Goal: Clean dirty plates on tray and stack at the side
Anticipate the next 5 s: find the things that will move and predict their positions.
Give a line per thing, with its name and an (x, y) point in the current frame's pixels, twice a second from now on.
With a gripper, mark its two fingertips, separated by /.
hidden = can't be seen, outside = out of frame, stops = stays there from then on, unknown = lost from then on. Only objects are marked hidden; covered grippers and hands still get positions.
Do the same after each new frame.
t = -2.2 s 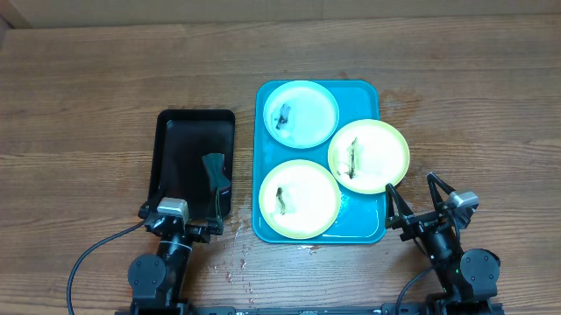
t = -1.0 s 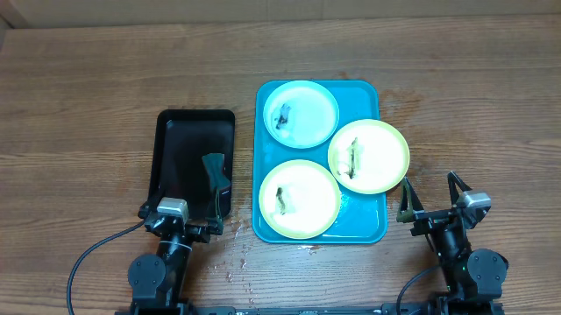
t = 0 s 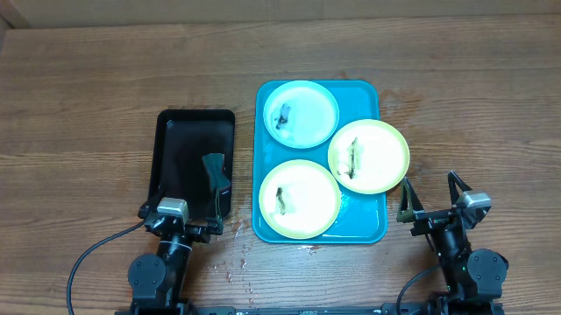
dark green sponge: (216, 172) (216, 172) (216, 172) (216, 172) (216, 172) (216, 178) (215, 184) (218, 190) (261, 180) (290, 203) (289, 195)
black tray: (191, 164) (191, 164) (191, 164) (191, 164) (191, 164) (191, 167) (192, 170) (190, 182) stops
robot's left gripper: (169, 182)/(214, 188) (172, 180)/(217, 187) (169, 178)/(216, 184) (175, 170)/(220, 165) (194, 179)/(217, 172) (215, 173)/(216, 173) (211, 184)/(216, 182) (210, 182)/(210, 182) (287, 169)/(287, 169) (275, 199)/(275, 199) (303, 180)/(303, 180)
robot's right gripper: (401, 180)/(446, 172) (395, 183)/(440, 170) (396, 183)/(442, 167) (379, 152)/(408, 154) (338, 206)/(362, 203) (342, 204)/(360, 202) (346, 202)/(364, 201) (337, 210)/(351, 210) (339, 203)/(339, 203) stops

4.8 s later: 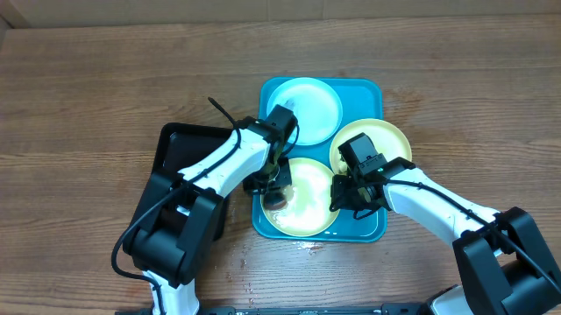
yellow plate: (300, 197) (302, 197) (302, 196) (302, 196) (302, 196) (260, 180) (219, 164) (178, 149) (276, 148) (374, 148) (472, 147)
dark green sponge: (274, 194) (306, 196) (277, 199) (238, 195) (196, 190) hidden hidden hidden hidden hidden (193, 187)
robot's left gripper: (272, 189)/(273, 189) (308, 199)/(308, 199) (266, 203)/(267, 203) (205, 160)/(205, 160) (186, 186)/(193, 183) (170, 173)/(195, 163) (100, 150)/(146, 116) (93, 161)/(140, 126) (94, 162)/(141, 126) (121, 161)/(165, 135) (136, 153)/(178, 132)
robot's right gripper: (340, 202)/(340, 202) (341, 201)/(341, 201) (341, 201)/(341, 201) (341, 202)/(341, 202) (341, 202)/(342, 202) (353, 190)/(353, 190) (266, 137)/(266, 137) (225, 141)/(225, 141) (247, 147)/(247, 147) (405, 109)/(405, 109) (495, 164)/(501, 174)

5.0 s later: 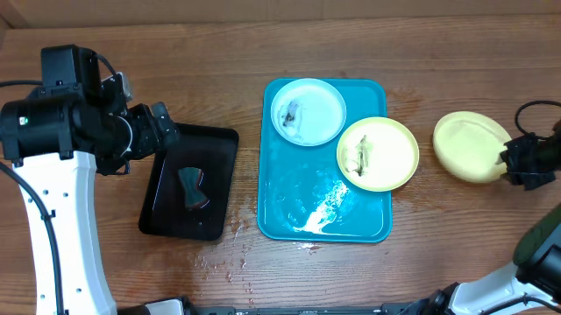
yellow plate: (378, 154) (378, 154) (369, 161) (348, 179) (320, 188) stops
dark green sponge: (193, 187) (193, 187) (193, 187) (193, 187) (197, 198) (198, 191) (202, 185) (239, 178) (298, 179) (311, 184) (316, 171)
robot's left gripper: (136, 153)/(178, 132) (152, 164)/(194, 148) (163, 189)/(200, 175) (182, 199)/(215, 188) (206, 208)/(206, 208) (200, 177)/(200, 177) (200, 192)/(201, 192) (234, 157)/(234, 157) (324, 180)/(324, 180) (293, 198)/(293, 198) (320, 173)/(320, 173)
robot's right gripper: (495, 164)/(501, 174) (417, 131)/(445, 143) (415, 160)/(415, 160) (386, 186)/(386, 186) (359, 195)/(359, 195) stops

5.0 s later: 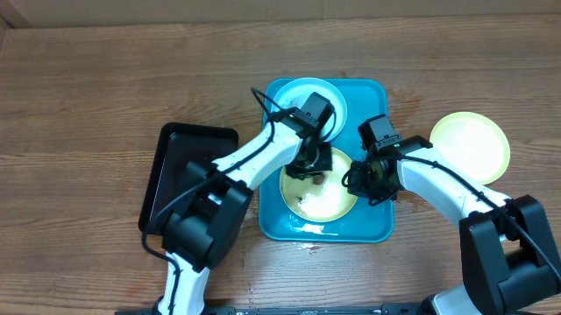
yellow plate: (319, 185) (319, 185) (314, 184) (317, 185) (282, 155) (217, 143) (200, 143) (230, 131) (278, 111) (437, 94) (470, 148)
dark green sponge: (316, 171) (327, 198) (281, 185) (235, 156) (207, 181) (197, 191) hidden hidden (198, 192) stops
robot's left gripper: (320, 173)/(320, 173) (332, 203)/(332, 203) (278, 189)/(278, 189) (236, 159)/(237, 158) (175, 194)/(198, 183) (128, 152)/(171, 123) (125, 150)/(169, 122) (125, 150)/(170, 122) (126, 150)/(170, 122) (133, 155)/(177, 128) (144, 157)/(188, 137)
robot's right gripper: (358, 193)/(358, 193) (358, 193)/(358, 193) (353, 194)/(353, 194) (357, 193)/(357, 193) (349, 168)/(349, 168) (256, 133)/(256, 133) (240, 141)/(240, 141) (241, 136)/(242, 136) (296, 121)/(296, 121) (479, 131)/(479, 131) (465, 140)/(478, 154)

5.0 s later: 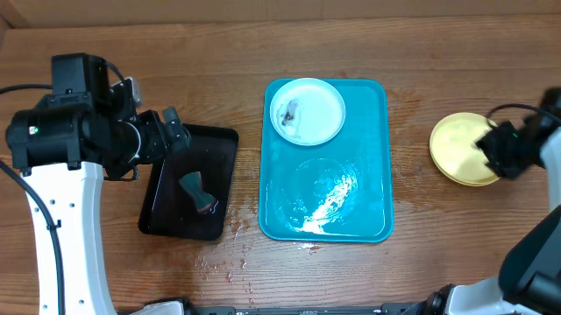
light blue plate: (309, 112) (309, 112) (311, 120) (323, 143) (316, 174) (314, 176) stops
dark green sponge: (198, 192) (198, 192) (198, 192) (198, 192) (202, 196) (261, 186) (307, 177) (304, 174) (298, 174) (289, 176) (280, 179)
robot's left gripper: (144, 157)/(188, 137) (142, 179)/(184, 161) (157, 195)/(196, 180) (176, 207)/(206, 195) (206, 200)/(207, 200) (258, 153)/(258, 153) (311, 182)/(311, 182) (285, 181)/(285, 181) (345, 195)/(345, 195) (287, 184)/(287, 184) (281, 182)/(281, 182)
robot's right gripper: (465, 140)/(478, 154) (351, 94)/(379, 93) (348, 119)/(348, 119) (365, 140)/(365, 140) (355, 174)/(355, 174) (351, 177)/(351, 177) stops

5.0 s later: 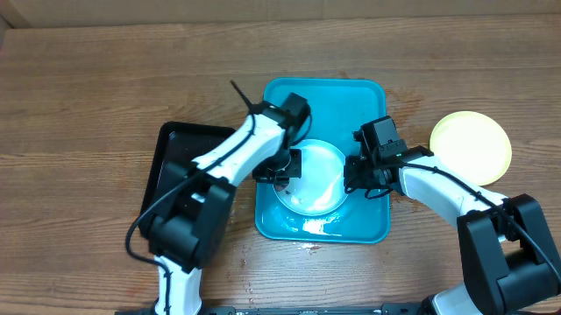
light blue plate: (310, 178) (310, 178) (311, 179) (308, 179) (320, 168) (246, 143) (197, 132) (193, 133) (219, 135) (250, 137) (280, 139)
dark green sponge: (280, 179) (293, 171) (284, 191) (266, 162) (208, 195) (184, 206) stops
robot's left gripper: (281, 182)/(281, 182) (297, 175)/(298, 175) (284, 198)/(284, 198) (272, 165)/(272, 165) (183, 195)/(200, 189) (126, 164)/(173, 138) (81, 184)/(134, 151) (81, 199)/(135, 165) stops
robot's right gripper: (349, 178)/(349, 178) (349, 178)/(349, 178) (349, 179)/(349, 179) (347, 180)/(347, 180) (359, 180)/(359, 180) (294, 124)/(294, 124) (238, 127)/(238, 127) (234, 130)/(234, 130) (242, 127)/(242, 127) (324, 97)/(351, 94) (350, 112)/(398, 113)

